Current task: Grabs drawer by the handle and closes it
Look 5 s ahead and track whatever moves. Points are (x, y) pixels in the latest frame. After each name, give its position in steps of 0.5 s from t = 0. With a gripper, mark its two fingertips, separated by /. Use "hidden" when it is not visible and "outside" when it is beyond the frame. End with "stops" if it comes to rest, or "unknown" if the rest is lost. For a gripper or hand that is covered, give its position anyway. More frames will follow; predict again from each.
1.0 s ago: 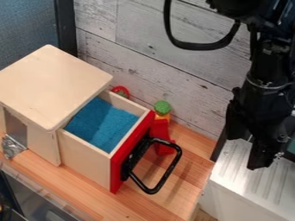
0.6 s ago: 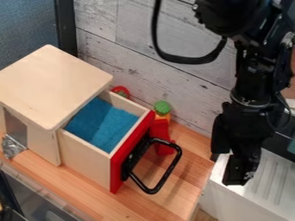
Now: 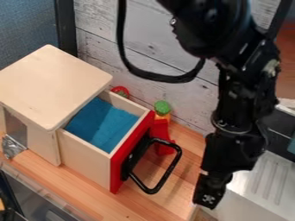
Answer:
wooden drawer with red front and black handle: (112, 140) (112, 140) (112, 140) (112, 140) (107, 137) (91, 128) (77, 120) (65, 114) (63, 113) stops
black robot gripper: (204, 205)/(210, 171) (205, 208)/(210, 176) (197, 217)/(201, 185) (174, 218)/(181, 187) (161, 213)/(171, 183) (144, 202)/(155, 172) (130, 191)/(140, 162) (112, 179)/(122, 152) (120, 190)/(124, 159) (143, 215)/(133, 178) (150, 219)/(130, 184)

